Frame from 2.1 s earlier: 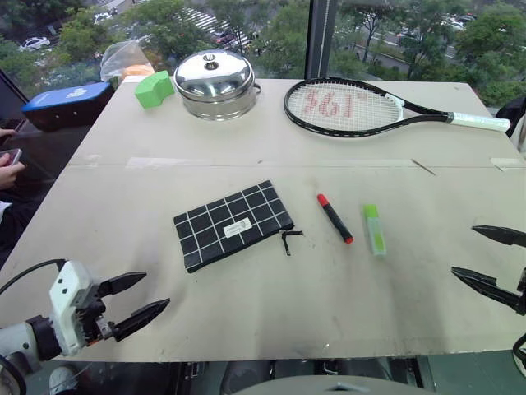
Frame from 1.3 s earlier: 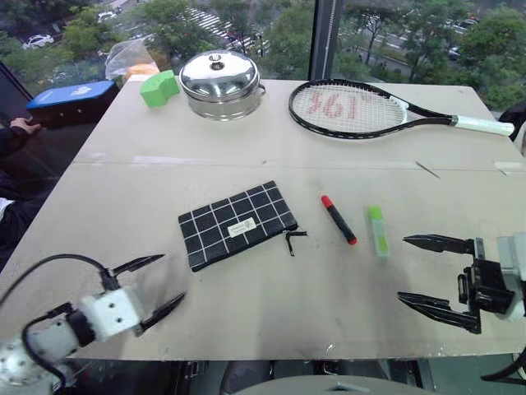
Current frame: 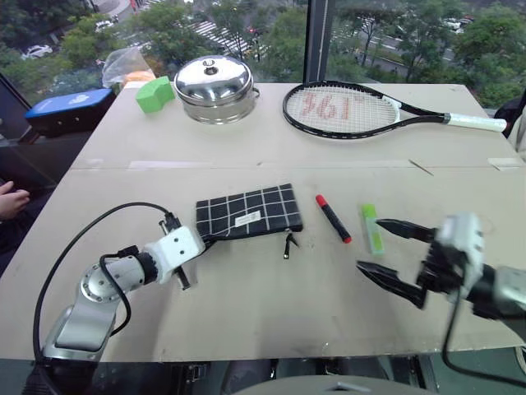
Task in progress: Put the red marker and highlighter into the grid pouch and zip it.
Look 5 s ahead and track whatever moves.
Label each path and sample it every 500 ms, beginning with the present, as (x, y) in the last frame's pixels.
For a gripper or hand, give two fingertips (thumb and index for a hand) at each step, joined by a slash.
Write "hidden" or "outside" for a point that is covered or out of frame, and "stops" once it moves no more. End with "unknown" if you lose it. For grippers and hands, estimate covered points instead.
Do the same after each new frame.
black grid pouch: (249, 213) (266, 205) (270, 202) (274, 198) (279, 199) (284, 198) (284, 196) stops
left gripper: (213, 232)/(219, 238) (230, 227)/(235, 232) (238, 222)/(243, 227) (245, 216)/(250, 222) (245, 215)/(250, 220) (250, 211)/(254, 216) (260, 207)/(264, 211) (257, 208)/(261, 213) stops
right gripper: (375, 221)/(356, 263) (342, 215)/(325, 240) (321, 212)/(312, 226) (301, 208)/(298, 212) (306, 218)/(303, 221) (289, 220)/(287, 224) (262, 220)/(261, 225) (287, 209)/(286, 213) (305, 201)/(304, 204) (297, 204)/(295, 207) (293, 201)/(291, 205)
human hand on the left: (12, 183)/(29, 193) (17, 199)/(21, 207) (16, 202)/(20, 209) (14, 204)/(18, 211) (14, 204)/(18, 211) (14, 204)/(18, 211) (14, 204)/(18, 211) (14, 204)/(19, 210) (15, 203)/(19, 210) (14, 204)/(18, 211) outside

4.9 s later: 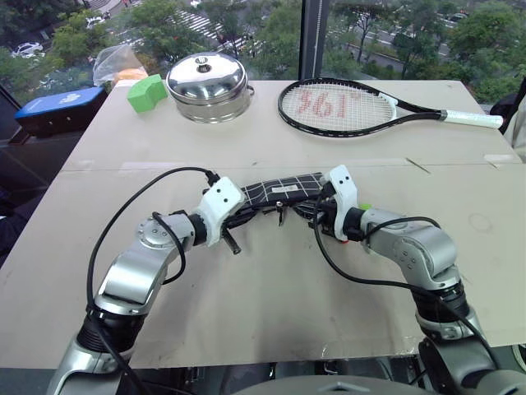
black grid pouch: (284, 193) (280, 188) (281, 193) (277, 194) (271, 188) (270, 187) (273, 187) (277, 187) (281, 188) stops
red and black marker: (335, 219) (335, 219) (335, 219) (335, 219) (329, 218) (330, 219) (328, 211) (304, 200) (281, 189) stops
green highlighter: (375, 230) hidden hidden hidden (375, 230) hidden (375, 230) (375, 230) (375, 230) (362, 209) (346, 184)
left gripper: (254, 207)/(258, 211) (256, 207)/(260, 211) (257, 209)/(261, 214) (258, 210)/(262, 215) (247, 205)/(251, 210) (243, 201)/(248, 207) (246, 201)/(250, 206) (250, 203)/(254, 208) (255, 204)/(259, 209) (255, 202)/(260, 207) (257, 200)/(261, 205)
right gripper: (293, 203)/(292, 207) (289, 193)/(287, 197) (286, 191)/(279, 206) (287, 183)/(273, 212) (326, 197)/(304, 225) (336, 216)/(327, 228) (343, 209)/(336, 221) (335, 198)/(324, 217) (327, 186)/(312, 212) (349, 194)/(336, 210) (348, 188)/(342, 196)
human hand on the left: outside outside (8, 209)/(12, 215) (7, 208)/(12, 215) (8, 209)/(14, 217) (10, 206)/(17, 215) (12, 204)/(20, 212) (14, 203)/(21, 211) (15, 202)/(22, 210) (12, 203)/(19, 213) (10, 203)/(16, 215)

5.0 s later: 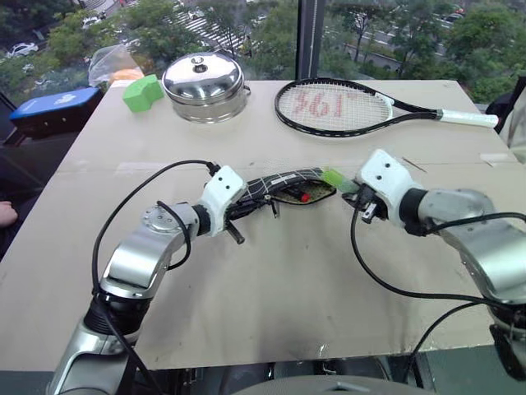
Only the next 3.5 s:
black grid pouch: (284, 188) (285, 187) (286, 185) (288, 182) (294, 184) (290, 183) (293, 184) (302, 202)
green highlighter: (346, 184) hidden hidden (303, 179) (309, 181) hidden hidden hidden
left gripper: (257, 200)/(261, 205) (263, 202)/(267, 207) (269, 204)/(273, 209) (266, 200)/(270, 204) (266, 197)/(270, 202) (265, 197)/(269, 202) (263, 197)/(267, 203) (254, 205)/(265, 224)
right gripper: (348, 188)/(342, 196) (322, 186)/(316, 200) (298, 178)/(292, 200) (302, 173)/(294, 196) (280, 194)/(270, 207) (270, 192)/(268, 196) (346, 188)/(344, 192) (390, 215)/(369, 233)

